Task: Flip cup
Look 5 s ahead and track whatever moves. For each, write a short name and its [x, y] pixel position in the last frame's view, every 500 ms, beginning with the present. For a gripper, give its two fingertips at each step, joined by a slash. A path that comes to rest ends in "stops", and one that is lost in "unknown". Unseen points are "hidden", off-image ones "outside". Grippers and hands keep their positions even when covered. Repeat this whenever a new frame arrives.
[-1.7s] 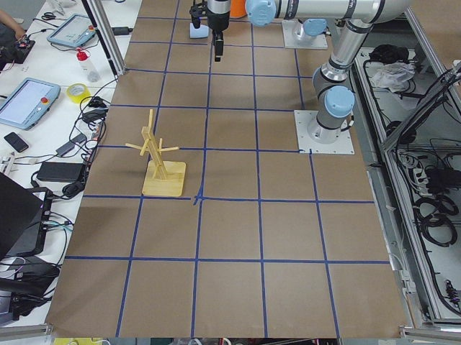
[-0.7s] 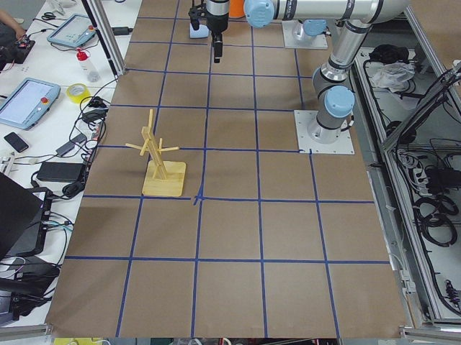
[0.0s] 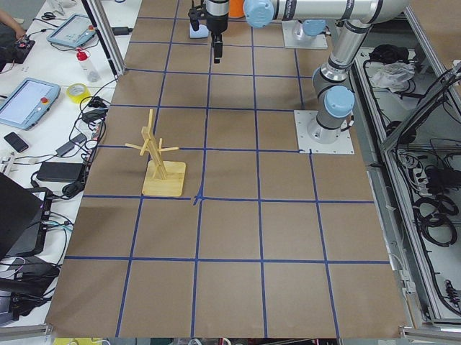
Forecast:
light blue cup: [199, 31] [199, 31] [199, 31] [199, 31] [199, 31] [198, 32] [196, 34] [194, 37] [194, 42] [198, 55] [203, 69]
robot's left gripper: [217, 64]/[214, 49] [217, 63]/[214, 49] [217, 63]/[214, 48] [217, 63]/[214, 48] [217, 63]/[214, 49] [217, 63]/[214, 49] [217, 63]/[214, 48] [217, 65]/[214, 50] [213, 77]/[211, 61] [212, 85]/[210, 70] [212, 86]/[211, 70]
robot's right gripper: outside [189, 10]/[190, 1] [190, 25]/[191, 16] [194, 34]/[195, 25] [195, 37]/[196, 28] [195, 38]/[196, 31] [195, 37]/[196, 35] [193, 37]/[192, 34] [196, 49]/[194, 47] [202, 61]/[198, 59] [206, 75]/[202, 74]

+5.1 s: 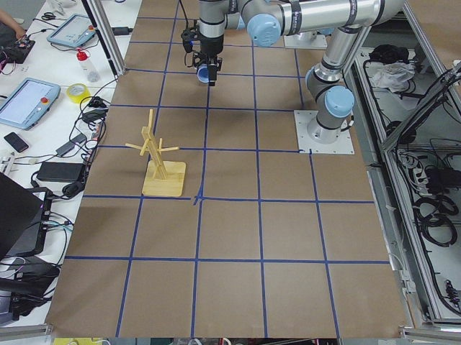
robot's left gripper: [212, 86]/[211, 70] [212, 86]/[211, 70] [212, 86]/[211, 70] [213, 86]/[211, 70] [214, 85]/[212, 70] [213, 87]/[212, 71] [207, 85]/[206, 69] [195, 81]/[195, 64] [192, 82]/[193, 65] [198, 82]/[199, 66] [202, 82]/[203, 66]
robot's right gripper: [208, 78]/[203, 77] [208, 80]/[204, 80] [209, 82]/[204, 81] [211, 81]/[202, 80] [210, 80]/[200, 78] [206, 68]/[197, 66] [206, 40]/[197, 38] [210, 11]/[201, 8] outside outside outside

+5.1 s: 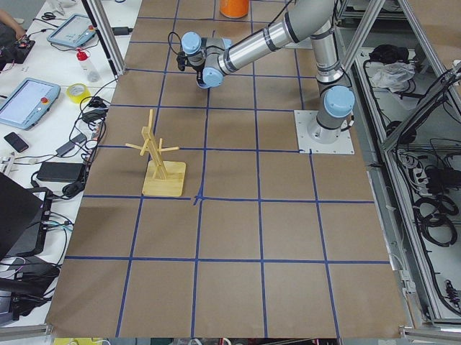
light blue cup: [205, 78] [201, 77] [197, 77] [193, 76] [180, 85] [165, 95] [164, 105] [168, 114] stops
robot's left gripper: [203, 82]/[203, 66] [203, 78]/[203, 71] [198, 71]/[197, 67] [189, 68]/[189, 68] [175, 71]/[175, 71] [162, 82]/[162, 82] [163, 96]/[163, 96] [167, 103]/[167, 103] [169, 105]/[170, 103] [173, 98]/[176, 88] [193, 71]/[194, 57]

